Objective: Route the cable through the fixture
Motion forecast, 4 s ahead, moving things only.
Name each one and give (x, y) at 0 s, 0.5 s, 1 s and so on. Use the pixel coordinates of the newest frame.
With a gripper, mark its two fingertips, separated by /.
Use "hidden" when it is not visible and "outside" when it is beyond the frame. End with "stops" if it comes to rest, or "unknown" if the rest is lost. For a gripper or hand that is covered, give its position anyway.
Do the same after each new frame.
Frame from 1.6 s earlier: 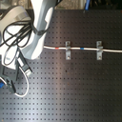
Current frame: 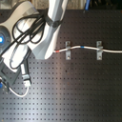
white cable with colored marks: (52, 52) (52, 53) (52, 53) (52, 53) (52, 53) (53, 54) (53, 56) stops
robot's right gripper: (30, 51)/(31, 50) (31, 51)/(31, 50) (32, 49)/(33, 48) (32, 48)/(32, 47) (32, 47)/(33, 47) (34, 45)/(35, 45) (35, 44)/(36, 44) (31, 41)/(32, 41) (30, 40)/(31, 40)

